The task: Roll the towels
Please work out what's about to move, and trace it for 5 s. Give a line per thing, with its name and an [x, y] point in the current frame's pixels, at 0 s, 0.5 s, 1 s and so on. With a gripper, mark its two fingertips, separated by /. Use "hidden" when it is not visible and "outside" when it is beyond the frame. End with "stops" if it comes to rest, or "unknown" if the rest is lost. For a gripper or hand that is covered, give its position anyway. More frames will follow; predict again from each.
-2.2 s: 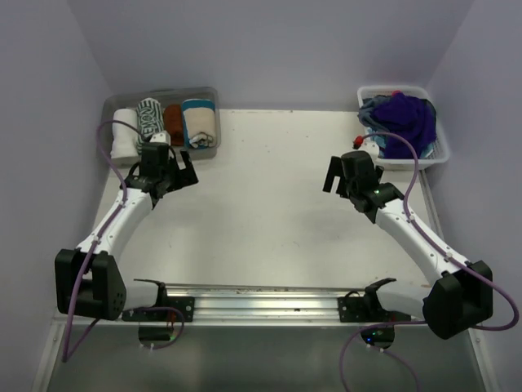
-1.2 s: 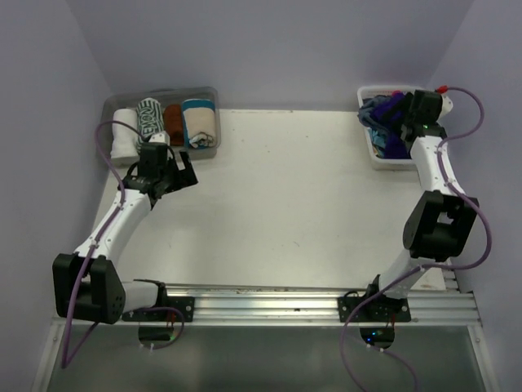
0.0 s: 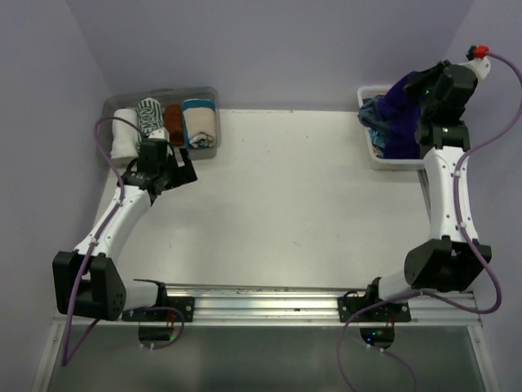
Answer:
purple towel: [404, 114] [314, 135] [306, 161] [302, 186] [300, 197] [300, 197] [300, 197] [299, 195] [299, 160] [295, 141] [281, 211]
robot's left gripper: [168, 183]/[194, 175] [165, 163]/[192, 155] [158, 157]/[186, 147] [158, 151]/[186, 141] [200, 175]/[226, 172] [243, 202]/[262, 202] [251, 209]/[265, 209] [263, 200]/[263, 200] [252, 161]/[252, 161] [204, 116]/[204, 116] [193, 177]/[218, 172]
robot's right gripper: [412, 75]/[412, 75] [339, 75]/[339, 75] [312, 151]/[312, 151] [283, 148]/[295, 148] [322, 170]/[336, 174] [327, 203]/[343, 209] [327, 203]/[343, 208] [326, 208]/[341, 213] [336, 180]/[336, 180] [369, 124]/[369, 124] [344, 176]/[361, 179]

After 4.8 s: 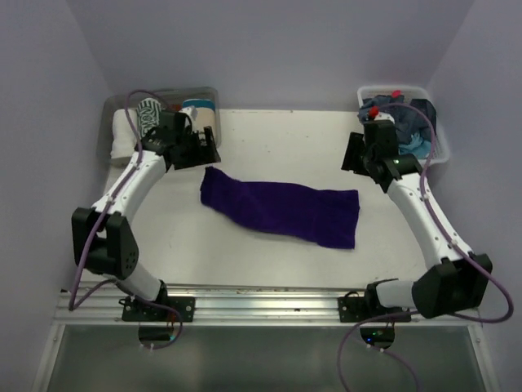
purple towel: [284, 210] [277, 213] [277, 213] [279, 212] [281, 212] [280, 209] [264, 182] [273, 156] [273, 192] [270, 218] [269, 211]
robot's left gripper: [195, 164]/[219, 160] [184, 203]/[200, 198] [186, 218]/[198, 214] [187, 191]/[187, 191] [188, 189]/[188, 189] [188, 193]/[188, 193] [183, 138]/[183, 138] [153, 105]/[153, 105] [133, 146]/[133, 146] [179, 191]/[179, 191] [182, 181]/[182, 181]
robot's right gripper: [347, 163]/[364, 166] [340, 209]/[356, 213] [337, 226]/[352, 231] [342, 227]/[359, 236] [333, 252]/[347, 263] [334, 251]/[334, 251] [354, 169]/[354, 169] [390, 131]/[390, 131] [418, 173]/[418, 173] [353, 183]/[353, 183] [344, 165]/[344, 165]

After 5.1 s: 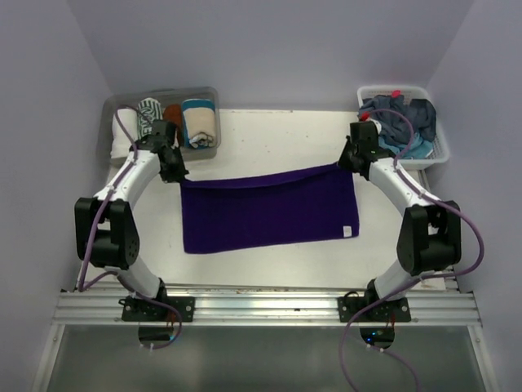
purple towel: [269, 210] [265, 191] [265, 180] [267, 220] [265, 208] [266, 216] [266, 221] stops
robot's left gripper: [182, 180]/[182, 180] [168, 153]/[168, 153] [149, 159]/[149, 159] [165, 177]/[165, 177] [176, 177]/[176, 177] [176, 203]/[176, 203] [179, 230]/[179, 230] [179, 230]/[179, 230] [169, 222]/[182, 215] [194, 217]/[203, 214] [183, 213]/[193, 209]
robot's right gripper: [343, 164]/[343, 164] [354, 144]/[354, 144] [387, 168]/[387, 168] [367, 184]/[367, 184] [344, 168]/[344, 168] [352, 200]/[352, 200] [350, 227]/[350, 227] [349, 231]/[349, 231] [346, 221]/[360, 227] [345, 220]/[358, 224] [350, 220]/[350, 220]

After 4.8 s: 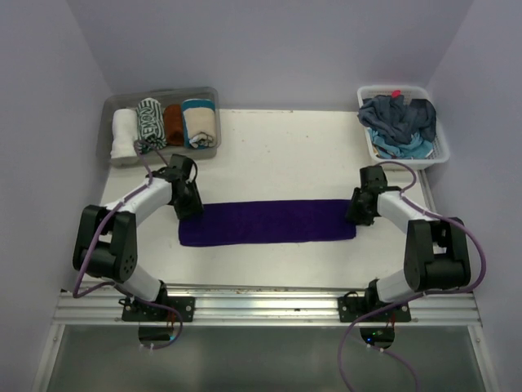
purple towel: [266, 222] [267, 221] [257, 221] [242, 222] [235, 223] [230, 224] stops
robot's left gripper: [192, 217]/[201, 214] [185, 226]/[194, 221] [191, 223]/[199, 219] [192, 223]/[200, 219] [182, 220]/[190, 216] [180, 228]/[188, 224] [181, 228]/[189, 224] [172, 228]/[183, 222] [181, 207]/[189, 203] [192, 216]/[199, 213] [182, 208]/[190, 205]
robot's right gripper: [348, 220]/[354, 222] [351, 215]/[351, 215] [317, 192]/[317, 192] [256, 200]/[256, 200] [220, 213]/[220, 213] [205, 216]/[205, 216] [197, 218]/[197, 218] [189, 222]/[202, 217] [249, 203]/[255, 202] [257, 201]/[259, 201] [265, 200]/[268, 200]

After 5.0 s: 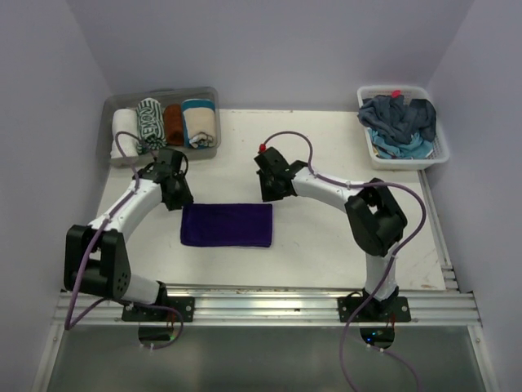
purple towel: [227, 225] [227, 225] [224, 225] [228, 223] [247, 217] [258, 209] stops
robot's left gripper: [182, 207]/[190, 204] [184, 231]/[193, 228] [179, 229]/[190, 225] [187, 221]/[189, 221] [234, 188]/[237, 188] [243, 159]/[258, 161] [236, 198]/[239, 198] [239, 226]/[241, 226] [228, 221]/[233, 221] [222, 239]/[235, 238] [229, 246]/[241, 244]
robot's right gripper: [265, 200]/[267, 199] [261, 204]/[264, 204] [262, 209]/[265, 208] [263, 213]/[266, 212] [273, 254]/[276, 253] [283, 233]/[287, 232] [272, 220]/[276, 219] [273, 220]/[276, 219] [271, 240]/[280, 233] [275, 250]/[283, 242] [276, 248]/[282, 243]

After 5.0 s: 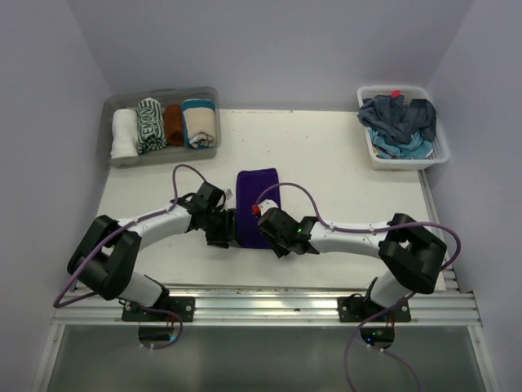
robot's left gripper: [229, 246]/[240, 244] [236, 245]/[236, 245] [239, 232]/[239, 232] [237, 231]/[239, 230] [238, 226]/[244, 225] [244, 232]/[248, 231] [244, 231]/[248, 230] [238, 221]/[248, 219] [229, 212]/[239, 210] [227, 219]/[231, 218] [241, 223]/[243, 222]
robot's right gripper: [276, 248]/[283, 243] [277, 245]/[277, 244] [280, 239]/[280, 239] [279, 229]/[279, 229] [279, 235]/[284, 231] [263, 244]/[267, 239] [264, 240]/[264, 240] [263, 235]/[263, 235] [259, 220]/[259, 220] stops

